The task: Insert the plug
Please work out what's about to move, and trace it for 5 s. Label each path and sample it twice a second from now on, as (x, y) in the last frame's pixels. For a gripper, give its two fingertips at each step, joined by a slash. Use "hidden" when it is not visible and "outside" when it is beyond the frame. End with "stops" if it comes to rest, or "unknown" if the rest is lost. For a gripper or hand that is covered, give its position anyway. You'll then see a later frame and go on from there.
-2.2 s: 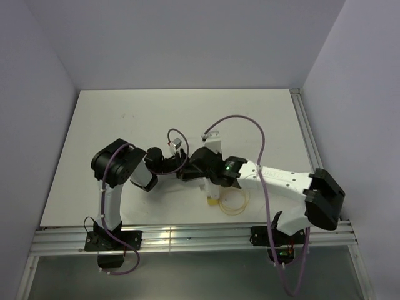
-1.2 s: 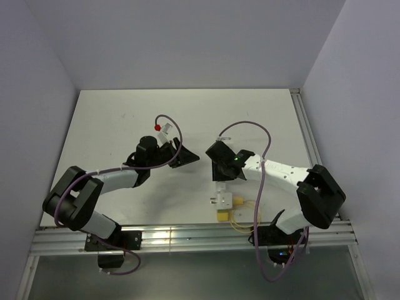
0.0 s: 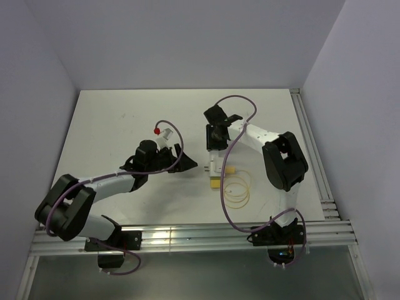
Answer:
white cube socket with yellow plugs: (216, 172) (217, 172) (218, 172) (220, 172) (221, 171) (220, 171) (217, 178) (214, 184) stops
white charger plug: (214, 156) (215, 156) (215, 155) (217, 155) (218, 154) (218, 153) (218, 159) (218, 165) stops
coiled yellow cable: (237, 189) (237, 189) (238, 189) (239, 188) (239, 188) (237, 189) (233, 192) (229, 195) (227, 191) stops
robot's left gripper: (187, 165)/(197, 164) (198, 165)/(208, 167) (206, 165)/(215, 168) (211, 165)/(217, 167) (212, 166)/(217, 167) (210, 161)/(216, 164) (206, 157)/(211, 165) (209, 159)/(209, 159) (205, 154)/(206, 155) (193, 159)/(206, 165) (195, 169)/(211, 173)
robot's right gripper: (210, 150)/(217, 150) (210, 151)/(216, 151) (210, 150)/(217, 150) (211, 150)/(218, 150) (212, 150)/(219, 150) (213, 144)/(220, 144) (213, 142)/(220, 143) (216, 156)/(222, 156) stops

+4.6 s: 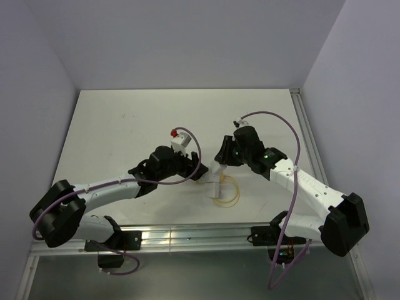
white charger plug: (217, 167) (217, 167) (217, 167) (217, 167) (217, 167) (218, 168) (219, 169) (220, 171) (220, 175) stops
robot's left gripper: (194, 162)/(207, 168) (196, 171)/(211, 174) (198, 173)/(212, 175) (198, 171)/(212, 173) (199, 167)/(211, 169) stops
robot's right gripper: (216, 158)/(223, 159) (216, 158)/(223, 159) (216, 158)/(223, 159) (217, 158)/(224, 158) (217, 158)/(223, 159) (217, 158)/(223, 159) (217, 158)/(224, 159) (219, 161)/(225, 162) (221, 164)/(227, 166) (219, 161)/(225, 163) (218, 166)/(224, 168)

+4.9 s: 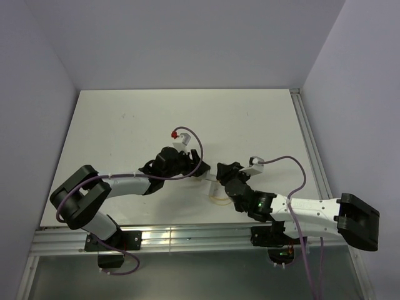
white cube socket with yellow plugs: (211, 183) (208, 181) (206, 179) (206, 177) (208, 177) (209, 177) (210, 178) (211, 179) (211, 178) (212, 176) (216, 172)
white charger plug: (217, 176) (215, 175) (212, 173) (207, 181) (210, 185) (213, 185) (215, 187) (217, 189) (217, 188) (218, 186) (221, 182)
robot's left gripper: (201, 166)/(210, 167) (200, 164)/(210, 164) (198, 162)/(207, 161) (198, 162)/(208, 162) (216, 173)/(216, 173) (202, 165)/(207, 165) (200, 162)/(205, 163) (206, 165)/(210, 166) (209, 164)/(213, 165) (211, 161)/(212, 162) (206, 162)/(212, 164)
robot's right gripper: (218, 166)/(224, 168) (217, 161)/(223, 163) (214, 157)/(220, 160) (196, 185)/(202, 186) (199, 196)/(205, 196) (209, 188)/(219, 188) (212, 190)/(223, 189) (214, 196)/(225, 195) (216, 196)/(221, 196) (217, 193)/(223, 193) (219, 189)/(225, 189)

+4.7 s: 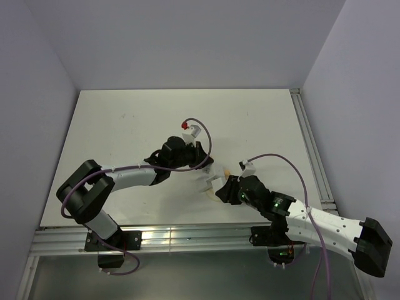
white cube socket with yellow plugs: (213, 175) (218, 170) (219, 168) (218, 169) (218, 169) (217, 169) (217, 169) (217, 169) (218, 170) (218, 173) (220, 177)
white charger plug: (219, 184) (222, 179) (224, 177) (223, 177) (223, 176) (222, 176) (222, 176) (222, 175) (222, 175) (223, 173) (224, 171)
coiled yellow cable: (220, 187) (224, 182) (225, 181) (225, 181) (224, 181) (224, 182) (224, 182) (224, 182) (224, 182) (228, 183) (233, 183)
robot's left gripper: (212, 160)/(213, 161) (201, 159)/(210, 163) (205, 156)/(214, 165) (206, 157)/(212, 165) (207, 161)/(213, 171) (207, 161)/(214, 171) (207, 162)/(214, 173) (209, 163)/(215, 172) (211, 165)/(215, 172) (211, 168)/(216, 172) (213, 173)/(218, 173)
robot's right gripper: (217, 192)/(223, 192) (221, 185)/(227, 186) (222, 184)/(228, 184) (221, 184)/(228, 184) (221, 182)/(227, 183) (221, 182)/(227, 183) (221, 182)/(227, 183) (221, 182)/(227, 183) (221, 182)/(228, 182) (223, 179)/(229, 180) (224, 175)/(231, 175)

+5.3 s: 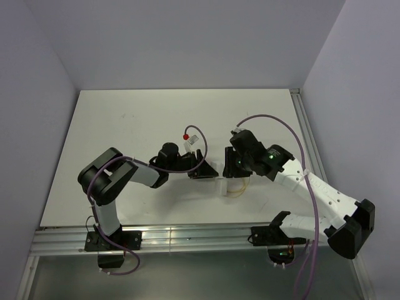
white charger plug: (224, 170) (225, 170) (226, 171) (223, 170) (217, 168) (215, 170) (214, 171) (213, 169) (212, 169) (211, 172) hidden
robot's left gripper: (213, 176)/(218, 174) (215, 184)/(218, 178) (217, 187)/(220, 181) (215, 188)/(217, 182) (212, 188)/(214, 180) (210, 187)/(211, 179) (209, 185)/(210, 177) (207, 185)/(209, 176) stops
robot's right gripper: (224, 174)/(231, 173) (222, 174)/(229, 173) (222, 169)/(229, 167) (219, 168)/(226, 166) (211, 164)/(218, 161) (211, 164)/(219, 162) (210, 164)/(218, 163) (207, 162)/(214, 161) (205, 163)/(212, 161) (205, 164)/(213, 163) (203, 167)/(212, 167)

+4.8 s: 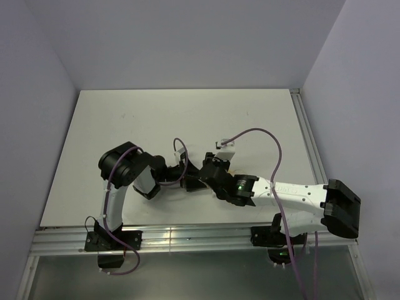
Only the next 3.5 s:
white cube socket with yellow plugs: (215, 183) (214, 184) (214, 186) (215, 191) (218, 199) (215, 186) (212, 168) (211, 164)
white charger plug: hidden hidden hidden hidden (216, 187) (212, 172) (210, 154) (211, 149)
coiled yellow cable: (235, 184) (236, 184) (236, 188) (234, 196) (238, 205) (237, 198) (234, 185) (232, 181)
robot's left gripper: (206, 186)/(208, 178) (204, 185)/(206, 179) (206, 187)/(207, 182) (203, 186)/(207, 181) (181, 159)/(189, 160) (167, 165)/(179, 164) (164, 168)/(177, 167) (165, 169)/(177, 168)
robot's right gripper: (204, 165)/(213, 165) (201, 167)/(211, 168) (202, 170)/(212, 171) (203, 169)/(213, 171) (214, 186)/(222, 186) (206, 165)/(213, 165) (199, 141)/(215, 140) (211, 133)/(232, 134)

